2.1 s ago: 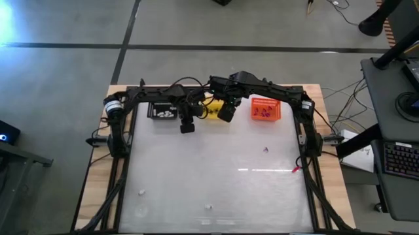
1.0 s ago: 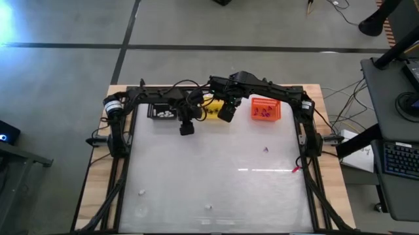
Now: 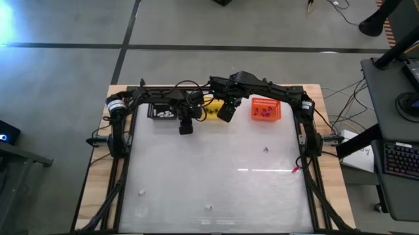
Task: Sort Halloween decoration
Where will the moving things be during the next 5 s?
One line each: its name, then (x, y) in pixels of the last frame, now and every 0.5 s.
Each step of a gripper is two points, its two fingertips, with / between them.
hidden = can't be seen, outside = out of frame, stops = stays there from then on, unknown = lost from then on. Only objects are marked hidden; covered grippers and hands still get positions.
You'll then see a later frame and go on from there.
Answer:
robot's left gripper: (188, 126)/(188, 128) (189, 125)/(189, 125) (199, 109)/(199, 109) (206, 107)/(206, 107) (206, 106)/(206, 109) (195, 109)/(195, 113) (181, 114)/(181, 119) (166, 124)/(167, 129) (157, 132)/(156, 137) stops
robot's right gripper: (229, 108)/(232, 104) (230, 108)/(232, 103) (236, 98)/(240, 93) (237, 98)/(240, 93) (237, 98)/(240, 93) (239, 99)/(242, 94) (243, 105)/(245, 100) (238, 128)/(240, 123) (239, 148)/(242, 143) (221, 172)/(223, 166) (211, 197)/(213, 189)

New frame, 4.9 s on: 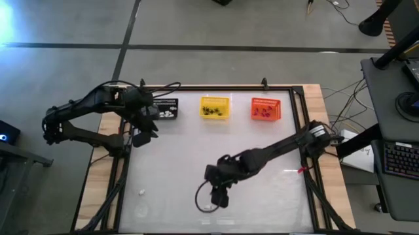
robot's left gripper: (157, 132)/(157, 137) (156, 132)/(156, 137) (157, 132)/(157, 137) (157, 132)/(157, 137) (157, 132)/(157, 137) (157, 132)/(157, 137) (157, 126)/(157, 131) (159, 121)/(159, 127) (161, 116)/(162, 122) (160, 112)/(162, 118) (160, 113)/(162, 118)
robot's right gripper: (211, 193)/(212, 185) (210, 208)/(211, 199) (209, 210)/(209, 202) (209, 213)/(209, 205) (211, 208)/(211, 208) (211, 196)/(211, 195) (203, 174)/(203, 174) (186, 140)/(186, 140) (180, 116)/(180, 116) (174, 109)/(175, 109) (180, 110)/(180, 110)

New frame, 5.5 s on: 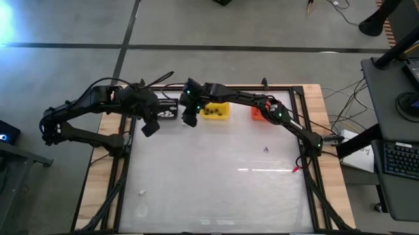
robot's right gripper: (182, 117)/(183, 114) (184, 122)/(184, 119) (185, 124)/(185, 121) (184, 123)/(185, 121) (185, 124)/(186, 121) (185, 123)/(185, 123) (181, 116)/(181, 116) (175, 103)/(175, 103) (171, 105)/(172, 104) (175, 107)/(177, 104) (206, 106)/(208, 102)

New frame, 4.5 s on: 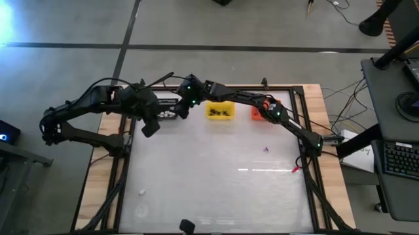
robot's left gripper: (159, 115)/(162, 119) (157, 116)/(159, 121) (156, 116)/(157, 122) (152, 117)/(152, 123) (150, 117)/(151, 122) (150, 118)/(151, 124) (150, 119)/(151, 125) (150, 119)/(151, 125) (150, 119)/(150, 125) (147, 120)/(148, 126) (146, 121)/(146, 127)
robot's right gripper: (175, 107)/(177, 104) (206, 106)/(208, 102) (223, 114)/(226, 109) (230, 112)/(234, 108) (258, 127)/(262, 123) (265, 142)/(270, 139) (264, 149)/(269, 147) (265, 150)/(269, 148) (266, 149)/(266, 149) (259, 138)/(259, 138) (262, 111)/(262, 111)

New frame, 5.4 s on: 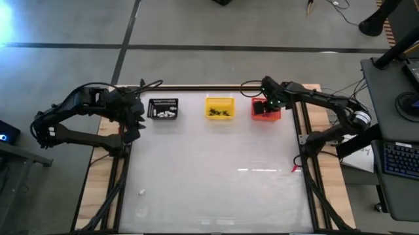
robot's left gripper: (144, 122)/(145, 127) (141, 123)/(142, 129) (140, 133)/(142, 137) (136, 156)/(139, 160) (134, 173)/(136, 178) (134, 186)/(136, 191) (138, 189)/(140, 194) (139, 191)/(141, 196) (139, 196)/(139, 197) (147, 183)/(147, 183) (156, 151)/(156, 151)
robot's right gripper: (266, 110)/(266, 110) (263, 109)/(264, 108) (254, 91)/(259, 90) (254, 82)/(259, 79) (257, 85)/(262, 83) (247, 93)/(252, 91) (241, 98)/(246, 96) stops

